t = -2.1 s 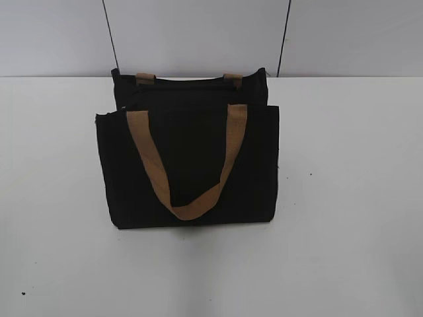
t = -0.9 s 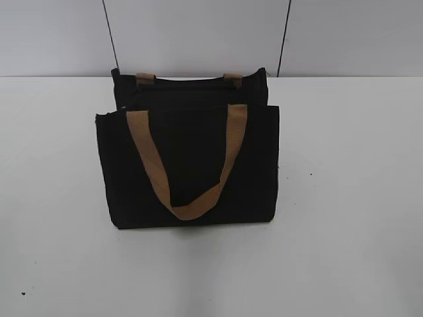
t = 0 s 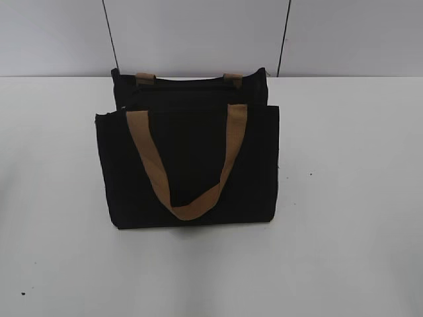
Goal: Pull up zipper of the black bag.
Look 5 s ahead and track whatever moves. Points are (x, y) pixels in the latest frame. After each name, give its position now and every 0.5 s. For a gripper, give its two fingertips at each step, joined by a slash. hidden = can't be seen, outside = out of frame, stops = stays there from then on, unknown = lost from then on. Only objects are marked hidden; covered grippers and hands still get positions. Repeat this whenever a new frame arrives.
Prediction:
metal zipper pull with ring: (123, 110) (123, 110) (123, 110) (123, 110) (123, 110) (123, 110) (109, 101) (109, 96) (110, 96) (112, 94) (116, 84)
robot's left gripper: outside outside/(6, 108) (92, 152)/(102, 161) (114, 154)/(125, 167) (133, 151)/(138, 157) (131, 155)/(132, 156) (95, 101)/(96, 102) (90, 74)/(92, 75) (74, 58)/(77, 60) (72, 50)/(74, 51) (71, 34)/(73, 36)
robot's right gripper: outside outside outside outside outside outside outside outside outside outside (303, 100)/(333, 91)

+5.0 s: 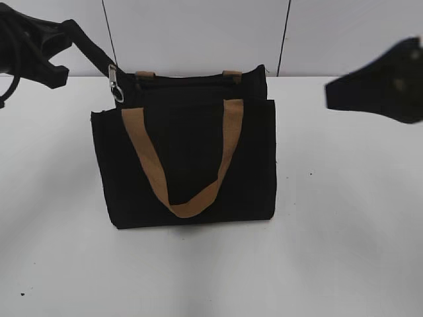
metal zipper pull with ring: (116, 84) (118, 89) (119, 90) hidden (114, 89) (125, 91) (168, 99) (218, 96) (250, 95) (239, 96) (238, 96)
robot's left gripper: (70, 34)/(72, 36) (78, 36)/(80, 37) (78, 36)/(80, 37) (78, 36)/(80, 37) (74, 44)/(77, 46) (57, 75)/(59, 76) (49, 85)/(51, 86) (48, 87)/(51, 87) (48, 89)/(50, 90) (32, 124)/(53, 127) outside
robot's right gripper: (321, 103)/(353, 94) (132, 87)/(159, 81) (104, 97)/(123, 93) (113, 94)/(121, 94) (114, 89)/(114, 89) (135, 91)/(135, 91) (185, 98)/(185, 98) (238, 97)/(238, 97) (274, 96)/(274, 96) (263, 92)/(288, 76) (291, 71)/(324, 52)

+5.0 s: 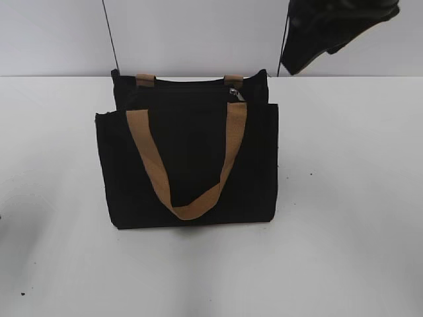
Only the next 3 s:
robot's right gripper: (291, 71)/(324, 52) (409, 43)/outside outside stops

